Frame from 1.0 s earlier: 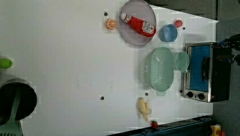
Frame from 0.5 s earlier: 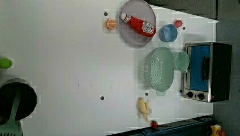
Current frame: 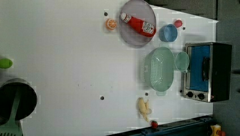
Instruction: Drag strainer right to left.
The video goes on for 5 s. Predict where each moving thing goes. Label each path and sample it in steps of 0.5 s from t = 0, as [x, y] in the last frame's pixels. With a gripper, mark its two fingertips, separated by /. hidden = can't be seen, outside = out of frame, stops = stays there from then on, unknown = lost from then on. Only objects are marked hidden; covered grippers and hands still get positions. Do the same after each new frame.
green oval strainer: [159, 69] [159, 69] [159, 69] [159, 70] [155, 71] [149, 71] [142, 72] [130, 71] [119, 71] [108, 72] [99, 72]
black robot gripper: outside [169, 71]/[176, 86] [158, 70]/[162, 86] [151, 64]/[153, 80] [147, 66]/[146, 83] [142, 67]/[140, 84] [133, 69]/[131, 86] [119, 67]/[117, 85] [106, 68]/[105, 86] [94, 68]/[92, 87] [84, 69]/[84, 89]

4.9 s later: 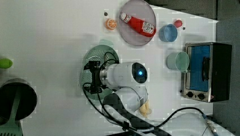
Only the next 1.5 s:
green oval strainer: [100, 72] [95, 72] [91, 73] [91, 73]
black robot gripper: [84, 69]/[83, 88] [83, 71]/[86, 90] [104, 67]/[109, 87] [195, 42]/[199, 63]

